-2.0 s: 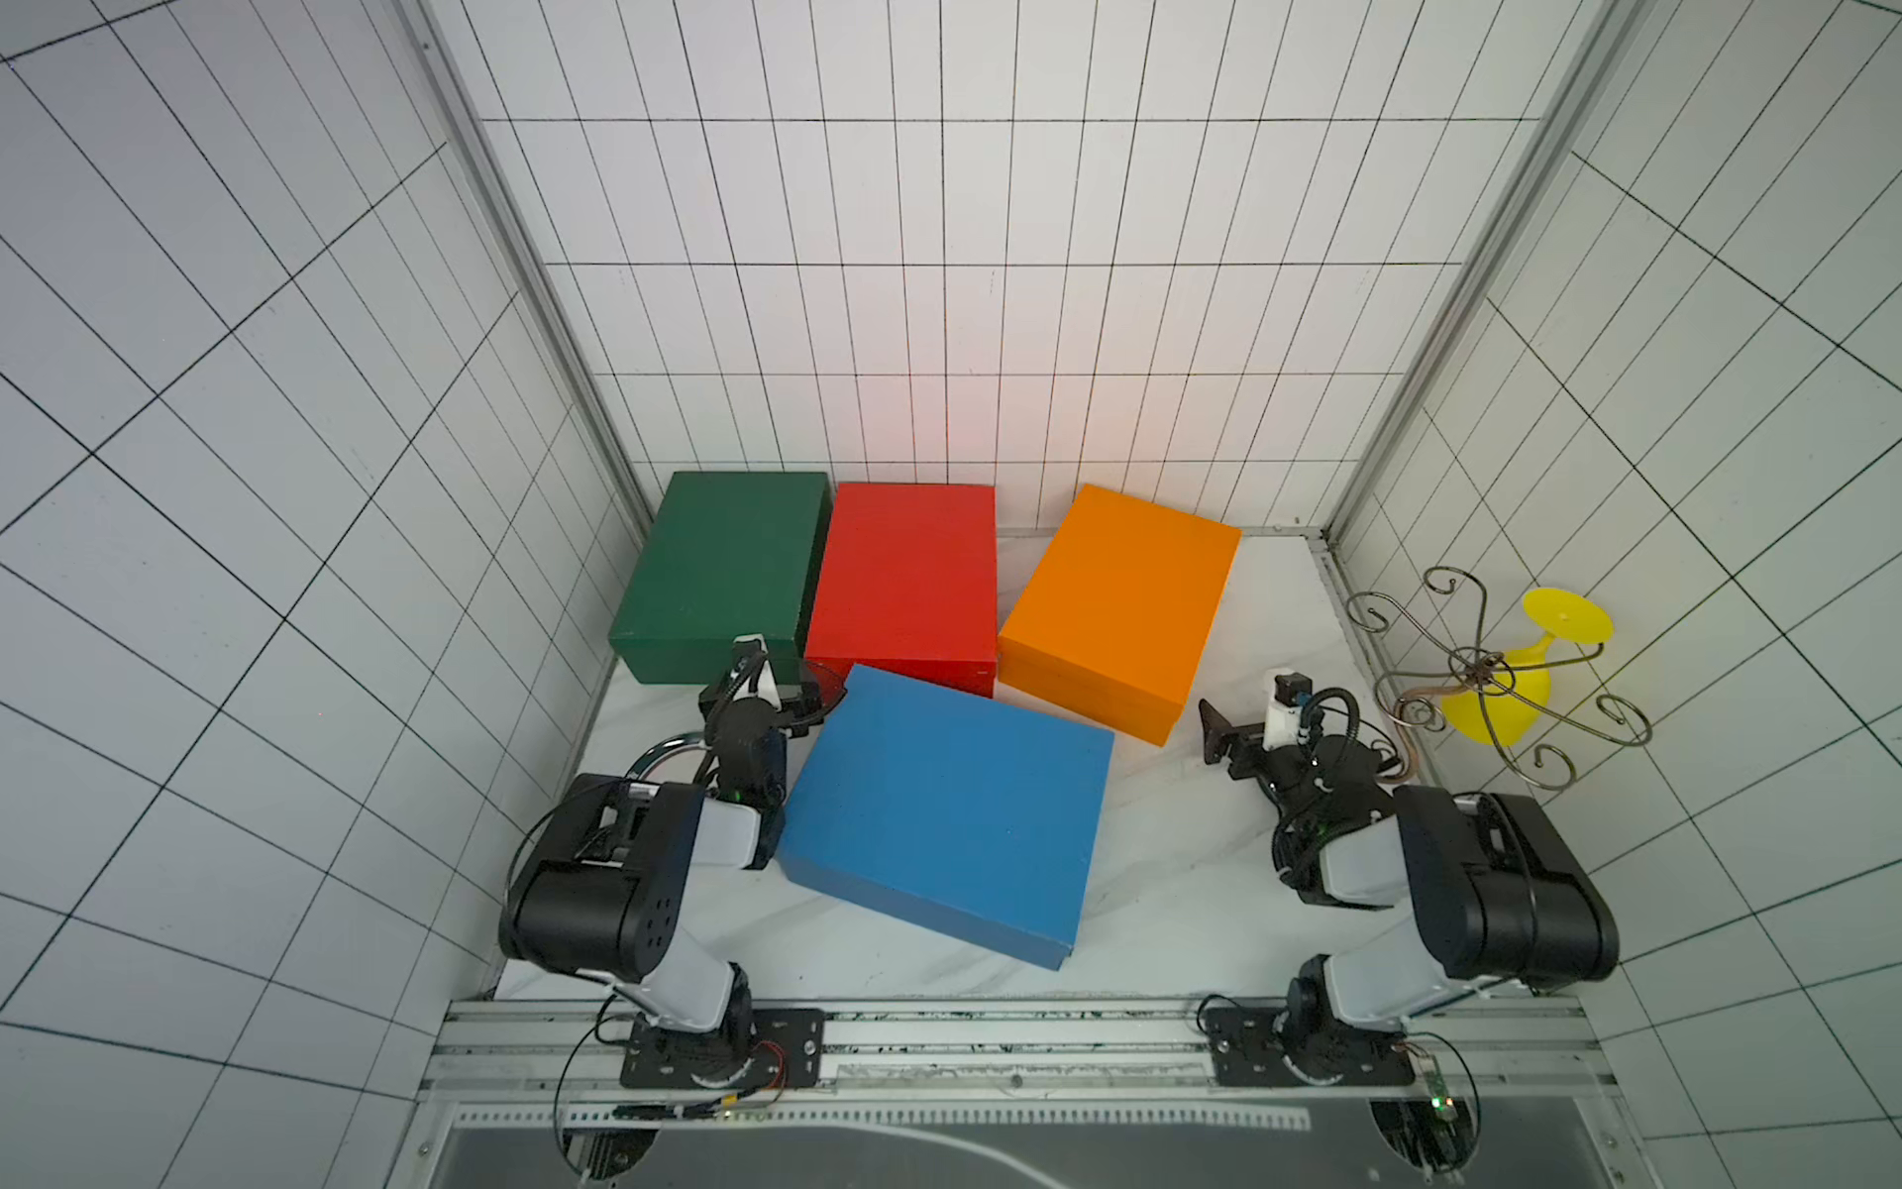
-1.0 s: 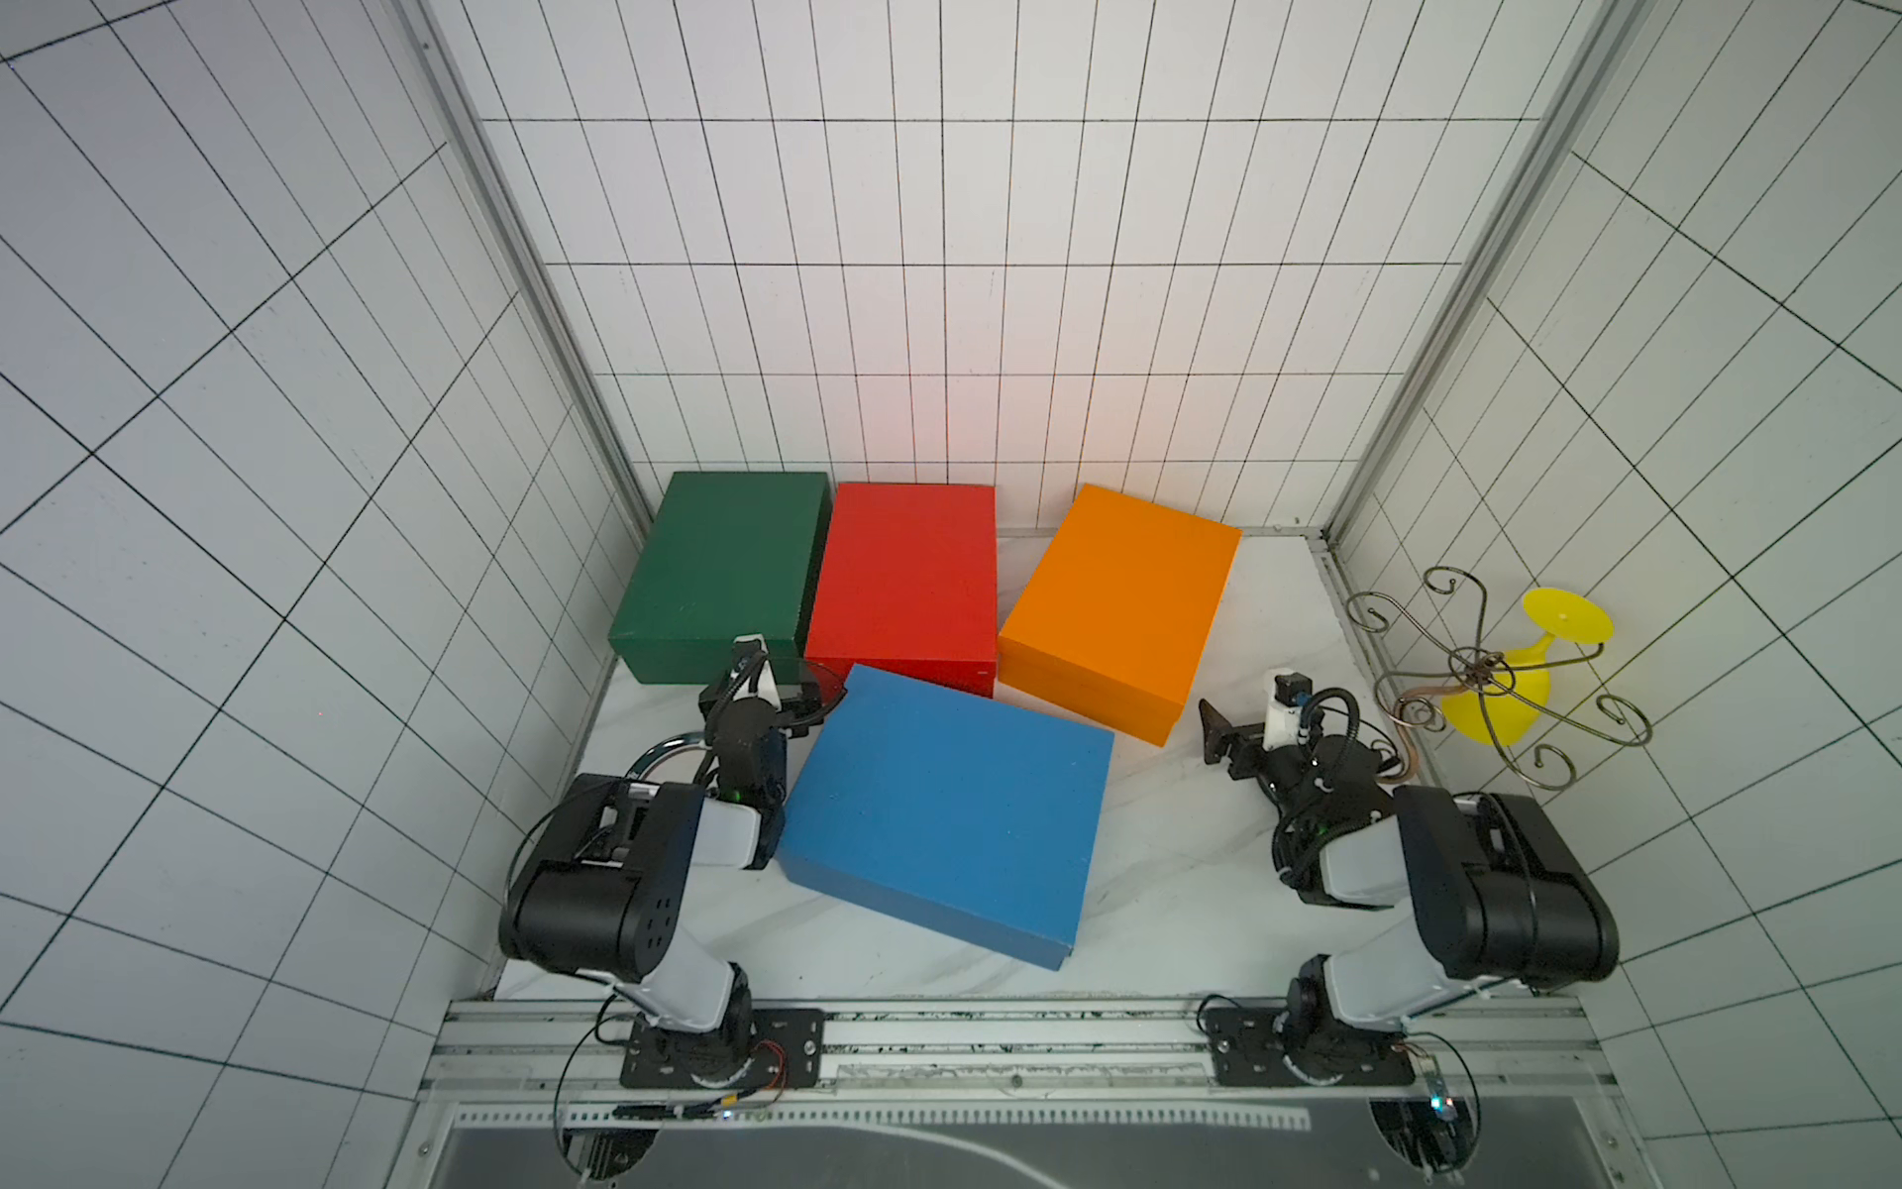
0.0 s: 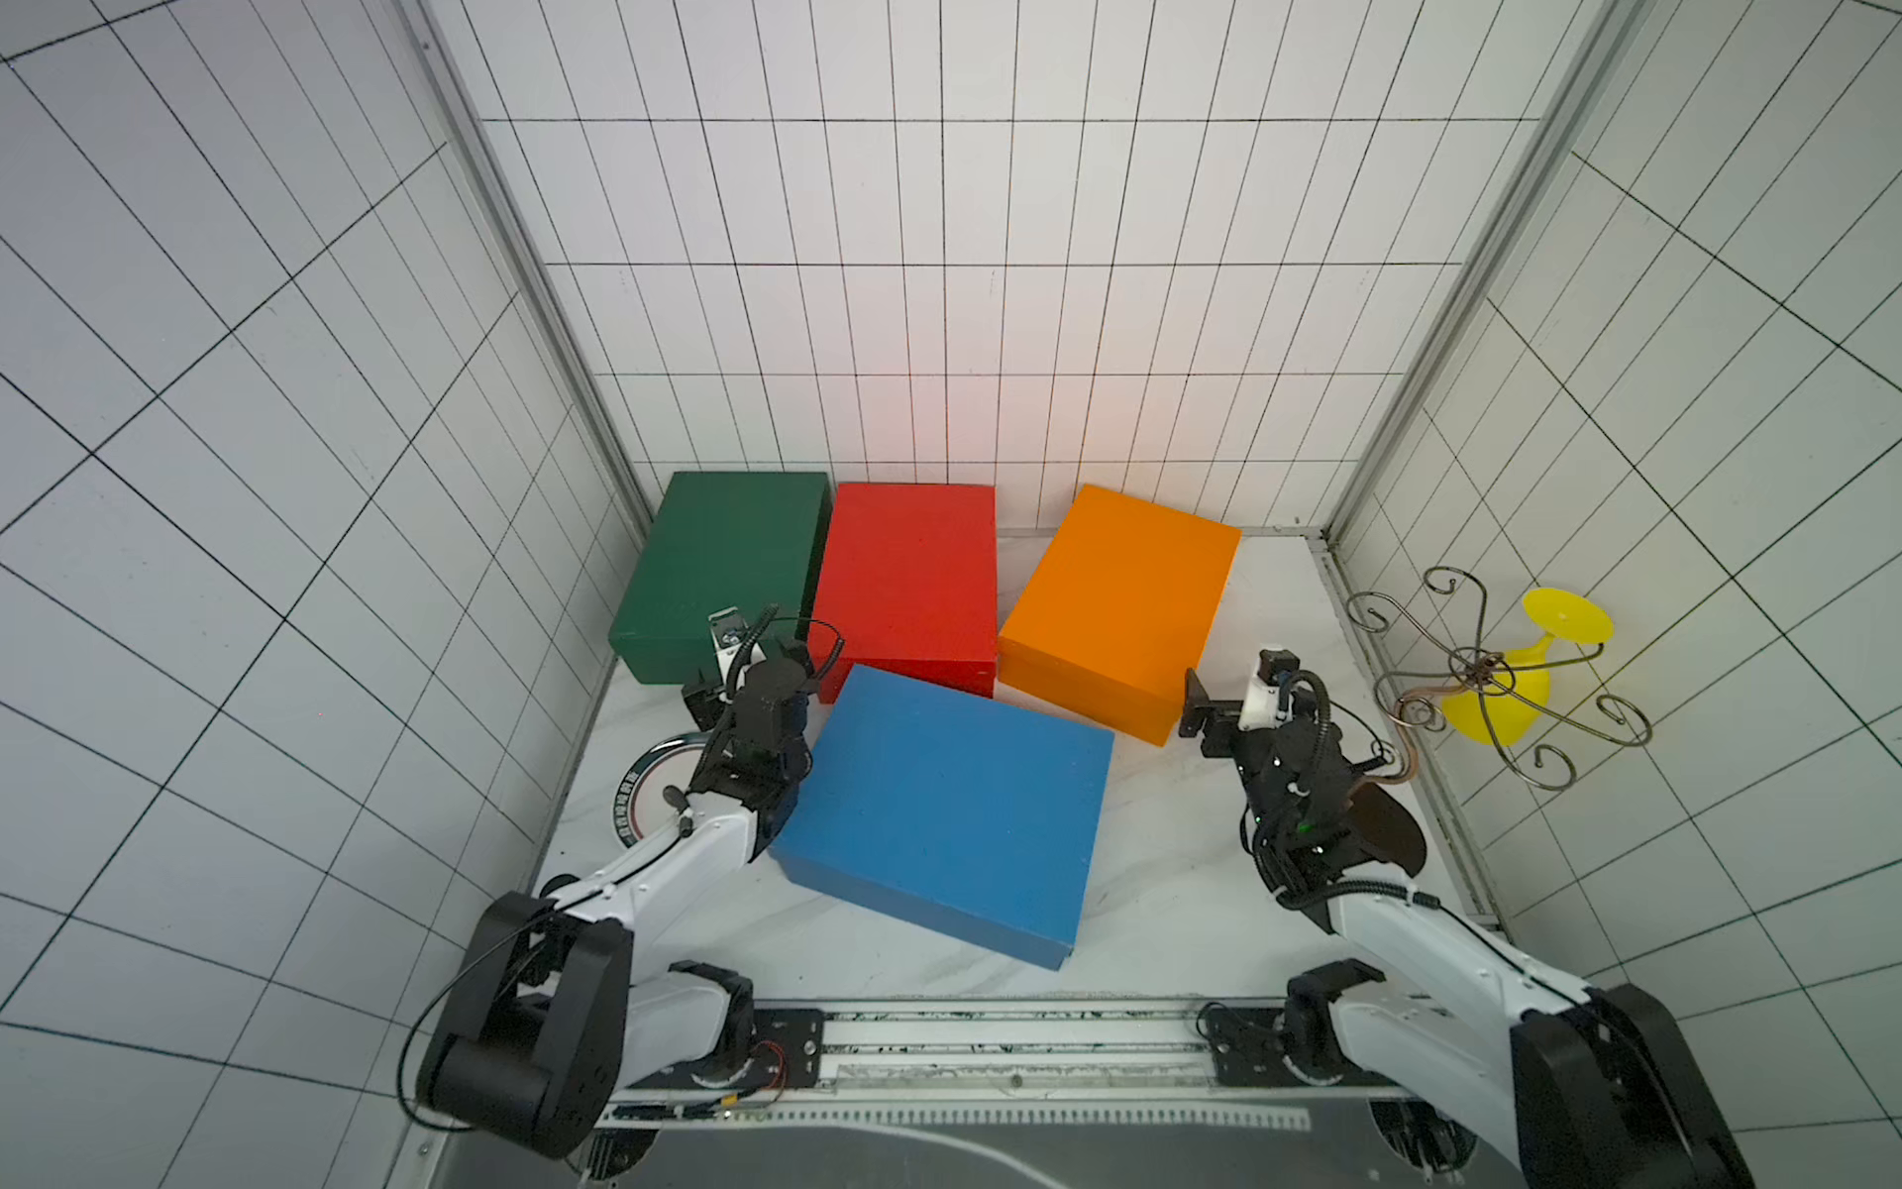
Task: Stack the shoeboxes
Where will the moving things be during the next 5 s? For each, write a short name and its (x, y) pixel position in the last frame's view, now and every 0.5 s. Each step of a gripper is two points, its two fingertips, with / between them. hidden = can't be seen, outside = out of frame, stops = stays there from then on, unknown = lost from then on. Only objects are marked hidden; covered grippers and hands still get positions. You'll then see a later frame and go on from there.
blue shoebox: (945, 814) (945, 814) (945, 814) (947, 814) (954, 814) (966, 814) (972, 814) (962, 824) (953, 805) (939, 764) (930, 702)
robot's left gripper: (696, 669)/(770, 639) (678, 686)/(747, 633) (729, 695)/(800, 667) (762, 750)/(827, 720) (826, 763)/(882, 740) (833, 766)/(887, 743) (845, 770)/(894, 750) (836, 779)/(876, 762) (820, 771)/(862, 752) (802, 719)/(847, 698) (777, 663)/(822, 638)
robot's right gripper: (1190, 672)/(1269, 673) (1088, 712)/(1159, 697) (1065, 776)/(1118, 765) (1066, 804)/(1125, 804) (1058, 795)/(1108, 805) (1064, 798)/(1117, 811) (1057, 802)/(1113, 815) (1053, 808)/(1102, 817) (1045, 807)/(1097, 810) (1034, 776)/(1089, 773) (1020, 716)/(1074, 709)

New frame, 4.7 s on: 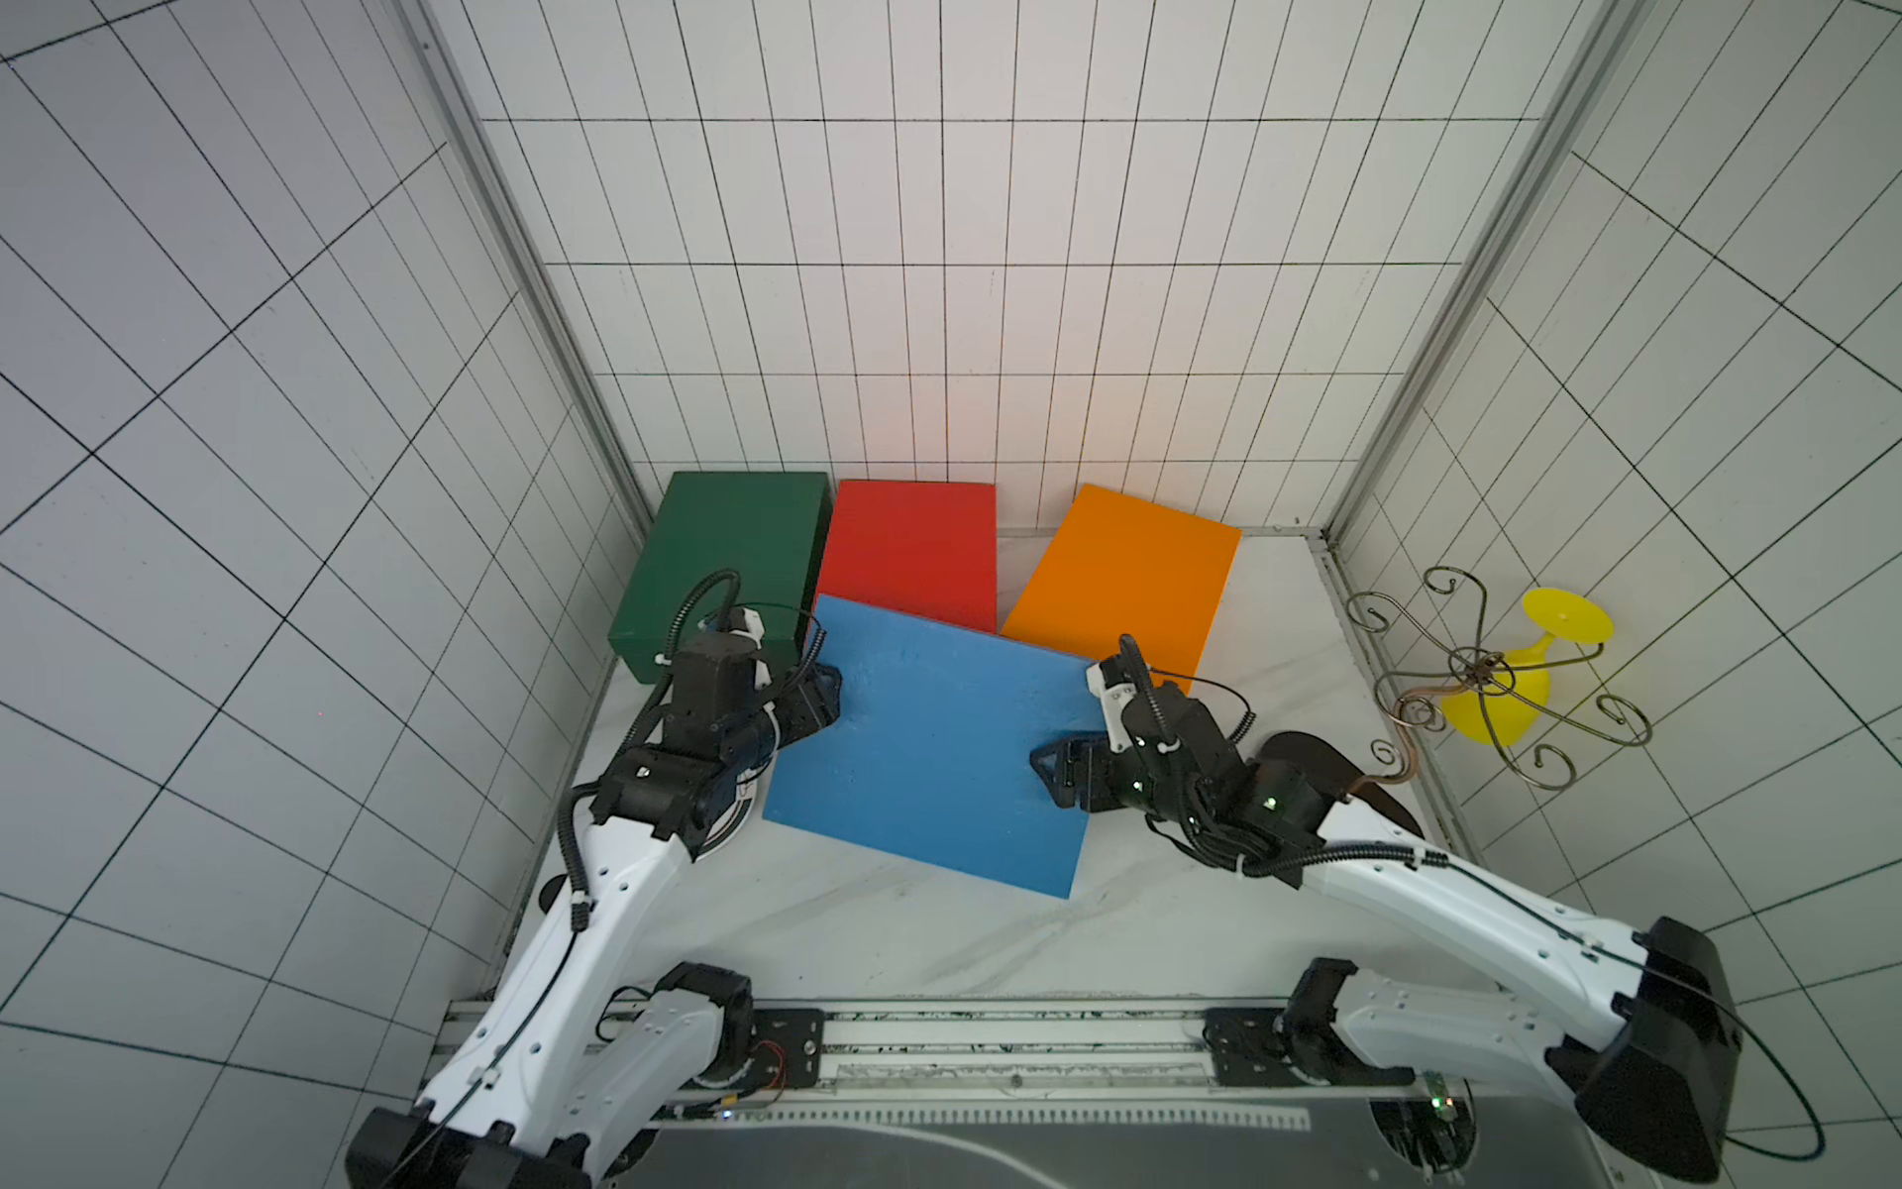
blue shoebox: (933, 746) (929, 672) (924, 597) (921, 558) (921, 568) (921, 568) (921, 568) (921, 568) (899, 568) (900, 560) (912, 551)
robot's left gripper: (795, 698)/(841, 676) (772, 635)/(816, 607) (769, 558)/(807, 525) (789, 527)/(821, 487) (740, 527)/(760, 489) (795, 589)/(807, 579) (814, 663)/(824, 655) (812, 656)/(822, 649) (767, 617)/(776, 609) (763, 599)/(772, 591) (767, 561)/(775, 552)
robot's right gripper: (1030, 760)/(1085, 754) (1017, 680)/(1070, 675) (1011, 555)/(1057, 559) (1006, 521)/(1048, 536) (1052, 477)/(1098, 494) (1149, 546)/(1152, 546) (1130, 575)/(1132, 575) (1075, 615)/(1078, 615) (1008, 646)/(1010, 645) (1074, 585)/(1076, 585) (1089, 509)/(1092, 509)

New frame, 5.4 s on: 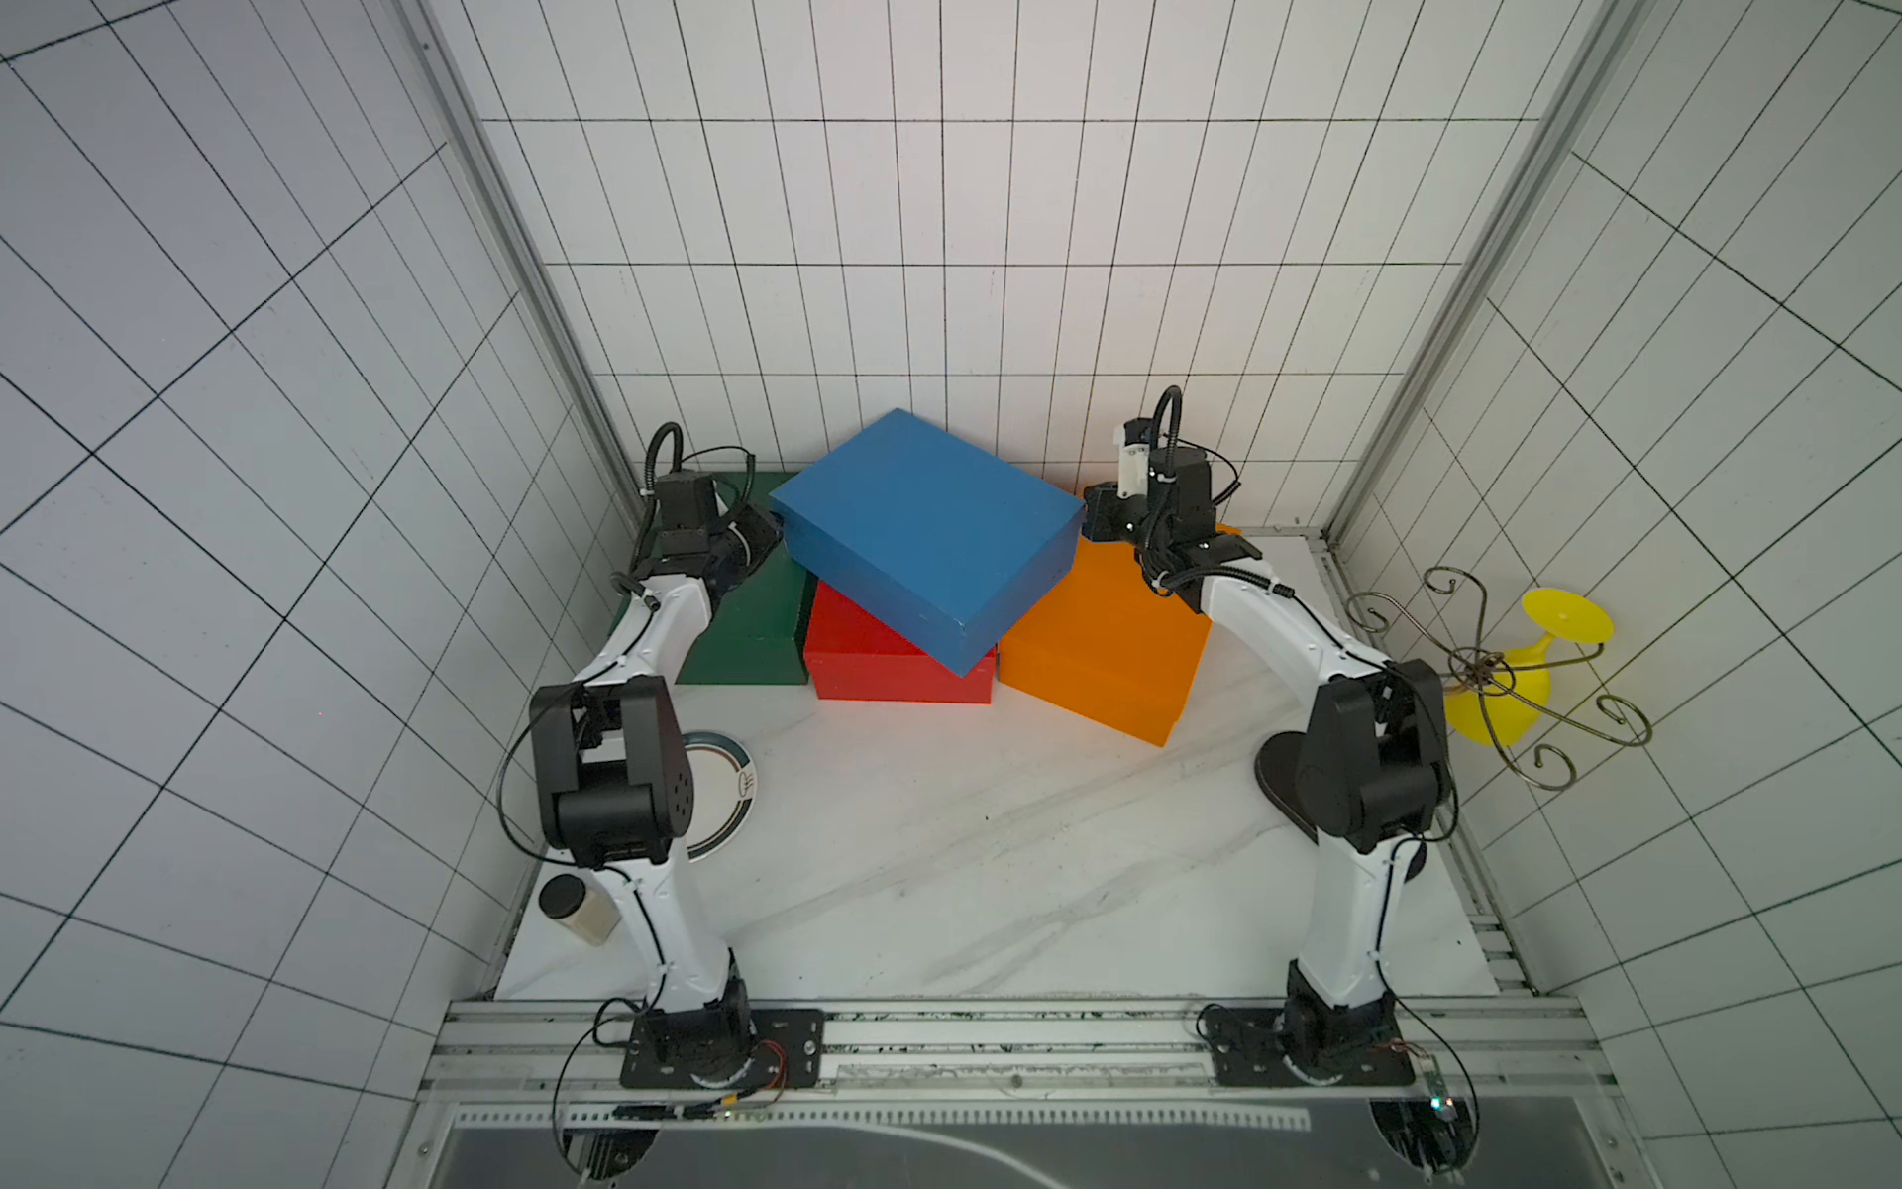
robot's left gripper: (772, 527)/(780, 517) (772, 507)/(797, 473) (771, 557)/(799, 519) (815, 552)/(832, 533) (828, 549)/(844, 530) (804, 504)/(822, 482) (801, 487)/(822, 462) (828, 435)/(831, 432) (872, 503)/(874, 502) (872, 506)/(873, 505) (862, 481)/(867, 478)
robot's right gripper: (1092, 488)/(1095, 488) (1086, 482)/(1088, 482) (1065, 520)/(1068, 520) (1136, 517)/(1138, 517) (1104, 541)/(1106, 541) (1051, 544)/(1053, 543) (1029, 567)/(1031, 567) (1035, 545)/(1037, 544) (1010, 577)/(1013, 576) (1007, 595)/(1009, 594) (1045, 608)/(1047, 607)

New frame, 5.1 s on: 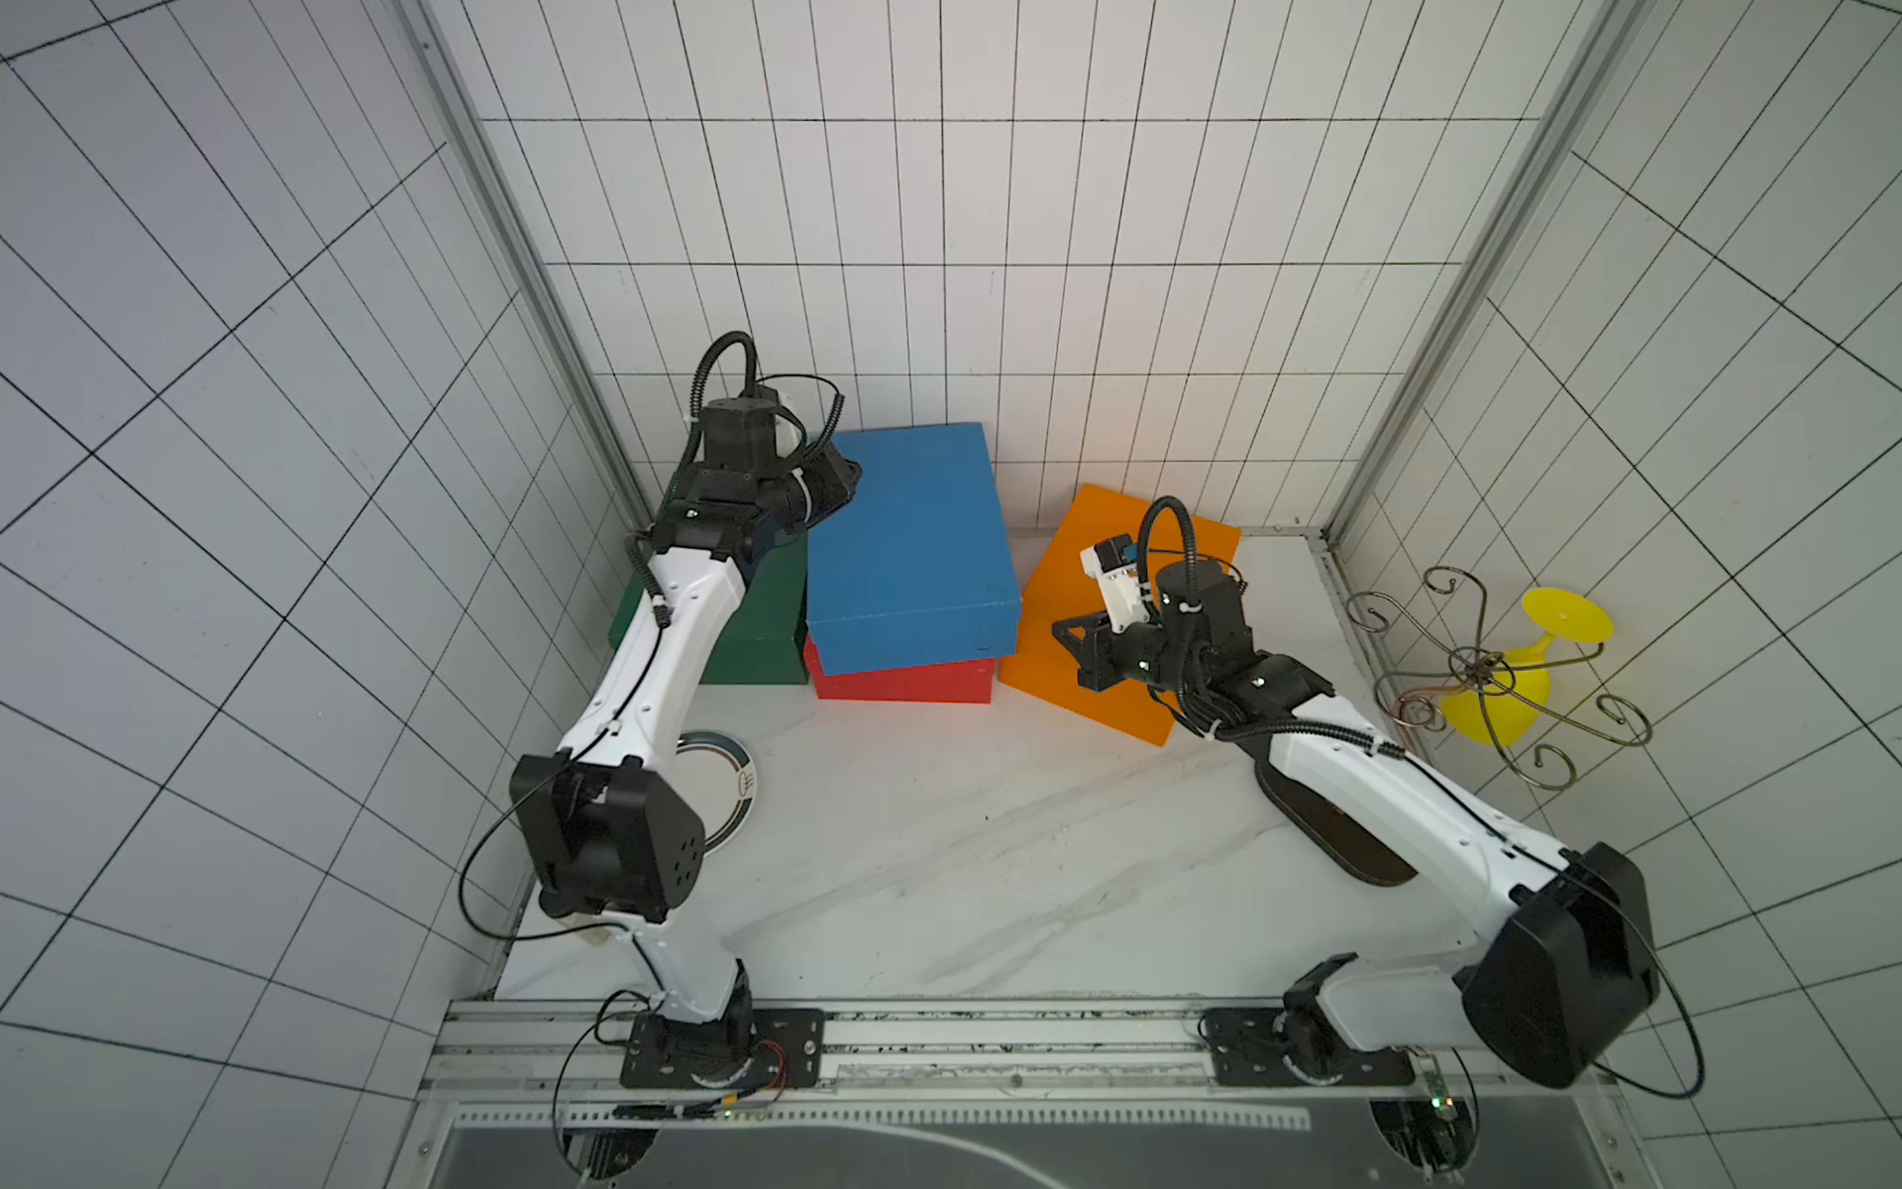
robot's left gripper: (855, 472)/(860, 468) (833, 574)/(842, 570) (824, 619)/(833, 616) (824, 646)/(832, 644) (830, 656)/(834, 654) (803, 633)/(805, 631) (781, 635)/(783, 634) (787, 660)/(789, 658) (802, 651)/(803, 650) (807, 658)/(808, 656) (806, 675)/(807, 674)
robot's right gripper: (1054, 630)/(1056, 629) (1071, 700)/(1073, 699) (1170, 697)/(1172, 697) (1099, 717)/(1102, 717) (1055, 630)/(1057, 630) (1012, 617)/(1015, 617) (1002, 623)/(1005, 623) (1012, 639)/(1014, 639) (1000, 641)/(1002, 641) (996, 630)/(998, 630) (1002, 661)/(1004, 661)

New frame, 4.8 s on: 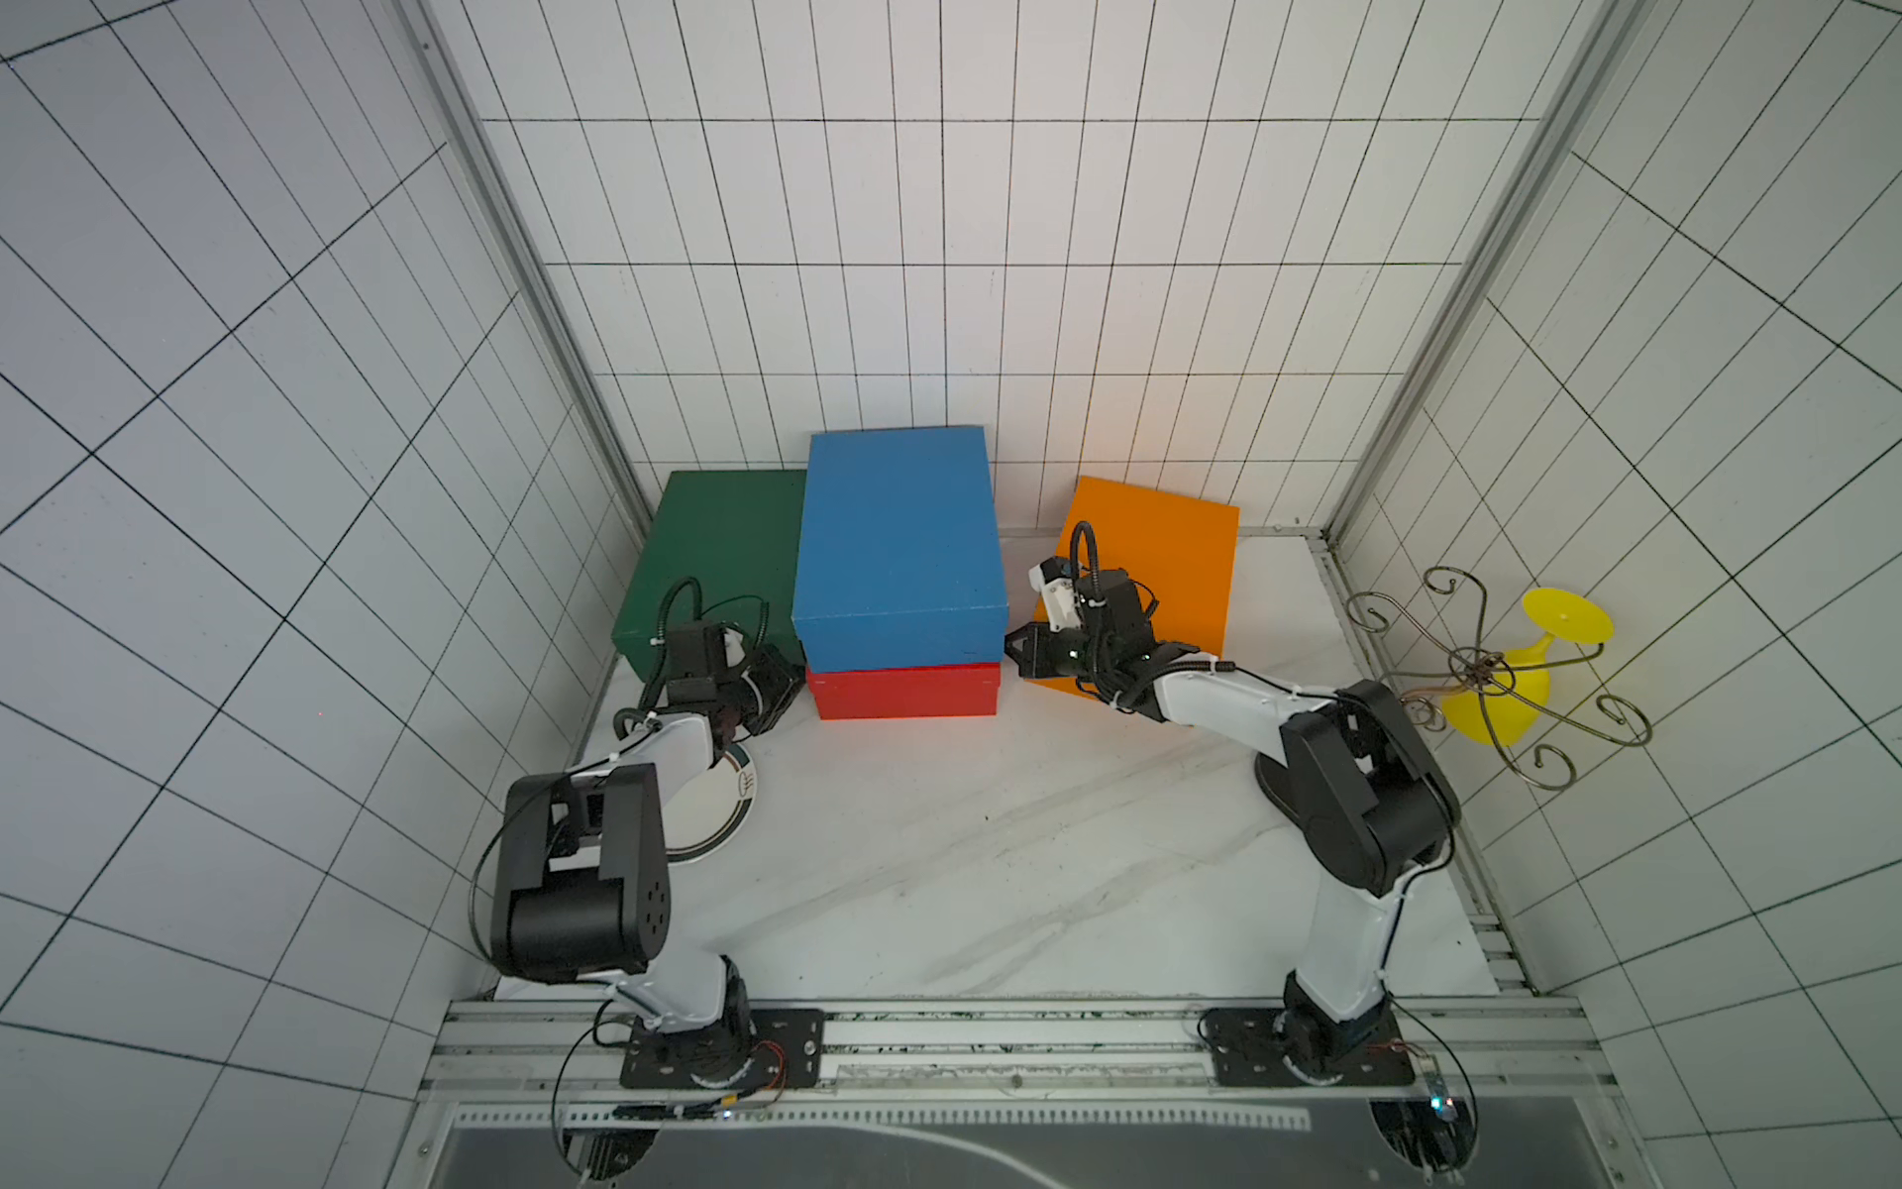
orange shoebox: (1132, 597) (1132, 597) (1132, 597) (1132, 597) (1132, 597) (1132, 597) (1132, 597) (1132, 597) (1133, 599) (1130, 611) (1116, 661)
robot's left gripper: (808, 672)/(809, 671) (801, 689)/(802, 688) (782, 703)/(783, 702) (782, 664)/(783, 662) (793, 631)/(794, 630) (795, 630)/(796, 629) (773, 644)/(781, 633) (735, 619)/(747, 607) (745, 600)/(776, 581) (774, 606)/(822, 582) (845, 614)/(897, 598)
robot's right gripper: (999, 643)/(1001, 643) (1006, 685)/(1008, 685) (1024, 685)/(1026, 685) (1016, 680)/(1018, 680) (1005, 643)/(1007, 643) (1007, 639)/(1009, 639) (1008, 636)/(1010, 636) (1088, 622)/(1090, 622) (1109, 591)/(1112, 591) (1129, 636)/(1132, 636) (1113, 716)/(1116, 716)

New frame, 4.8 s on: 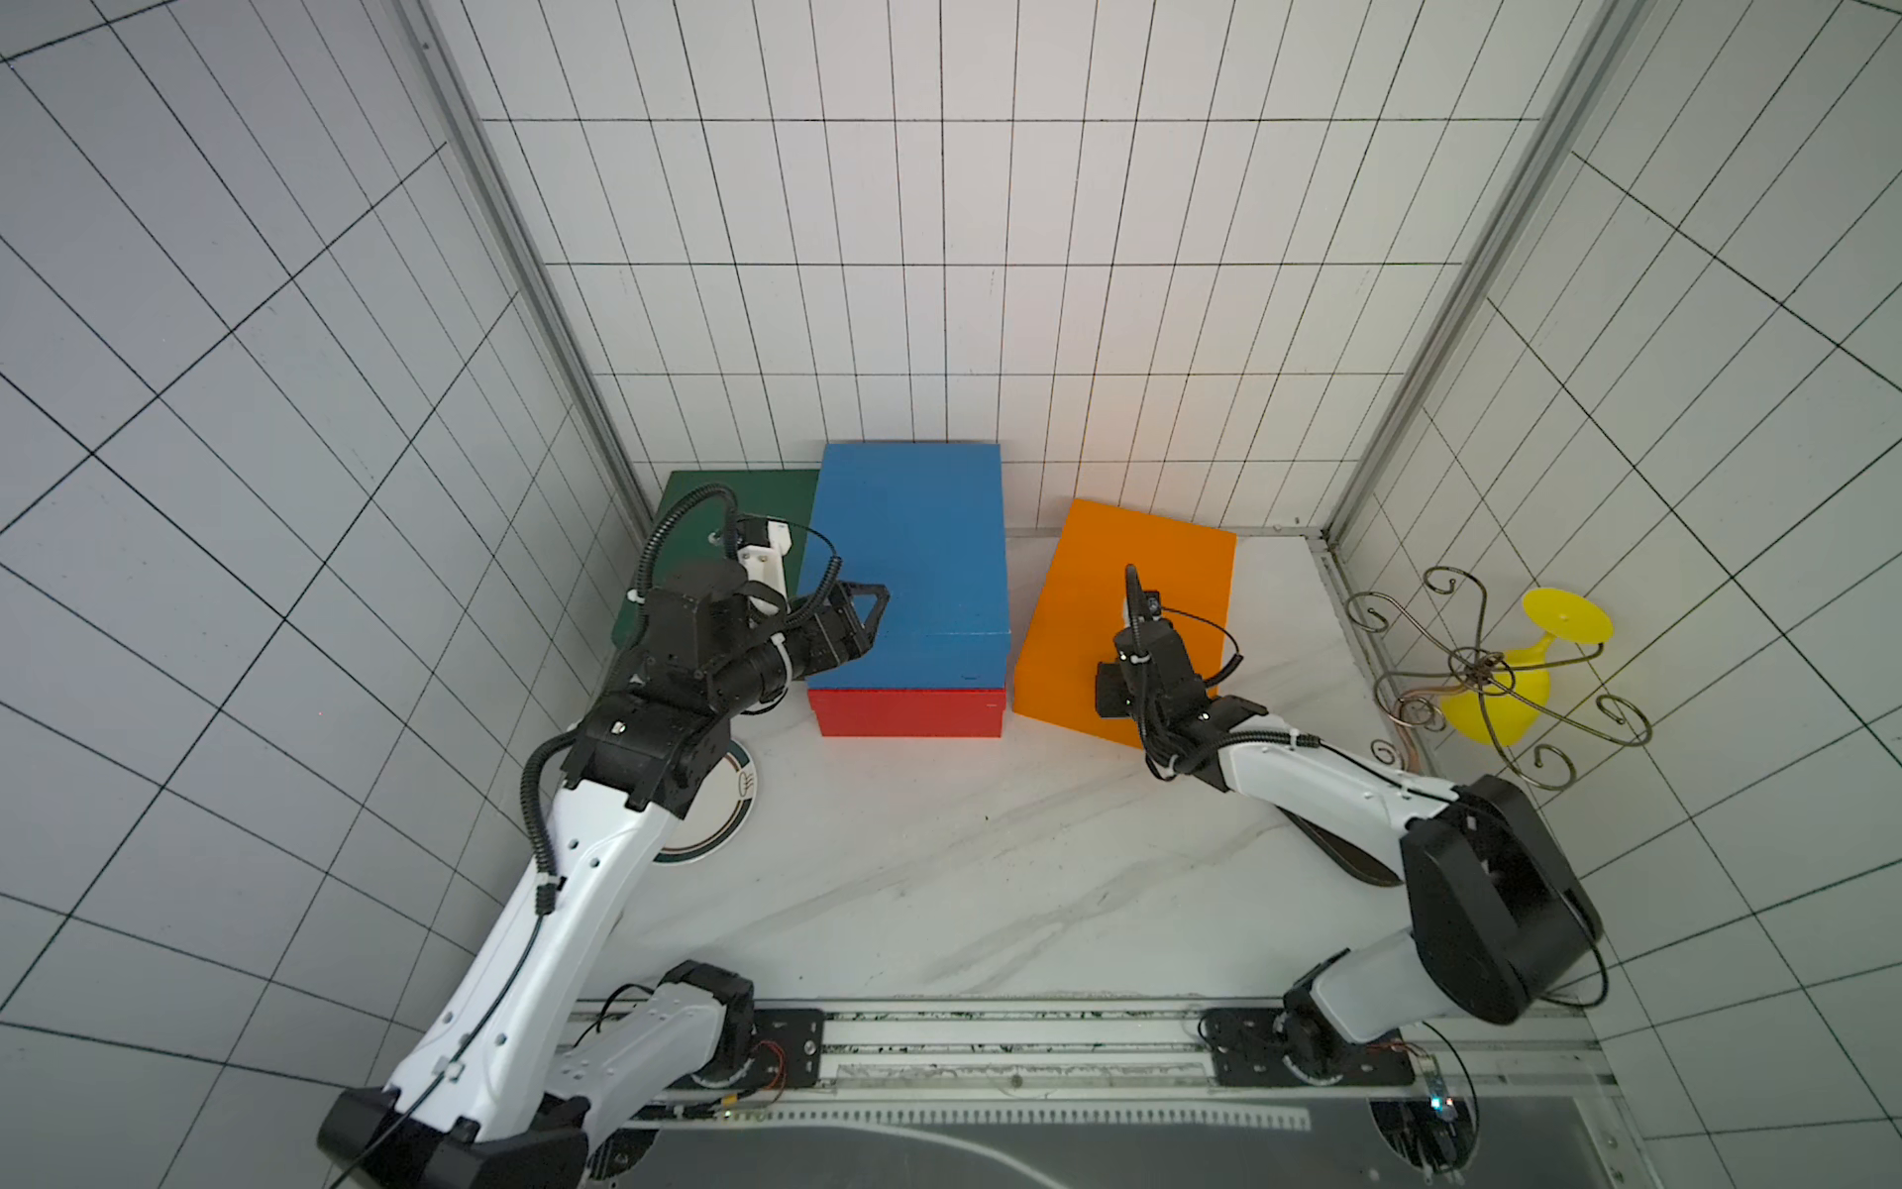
orange shoebox: (1123, 624) (1107, 704) (1094, 773) (1094, 773) (1094, 773) (1097, 771) (1104, 769) (1112, 759) (1124, 735) (1135, 711) (1135, 701)
robot's left gripper: (830, 610)/(882, 591) (850, 627)/(903, 612) (851, 707)/(906, 698) (916, 797)/(970, 801) (958, 811)/(1014, 817) (970, 805)/(1027, 811) (998, 801)/(1045, 804) (1007, 803)/(1052, 806) (1011, 790)/(1058, 794) (1019, 752)/(1068, 756) (1029, 708)/(1081, 713)
robot's right gripper: (1117, 672)/(1120, 672) (1119, 773)/(1121, 773) (1100, 843)/(1124, 840) (1157, 760)/(1219, 777) (1167, 764)/(1230, 795) (1160, 776)/(1209, 813) (1164, 775)/(1196, 806) (1172, 783)/(1199, 808) (1181, 770)/(1208, 794) (1195, 732)/(1224, 754) (1206, 706)/(1236, 728)

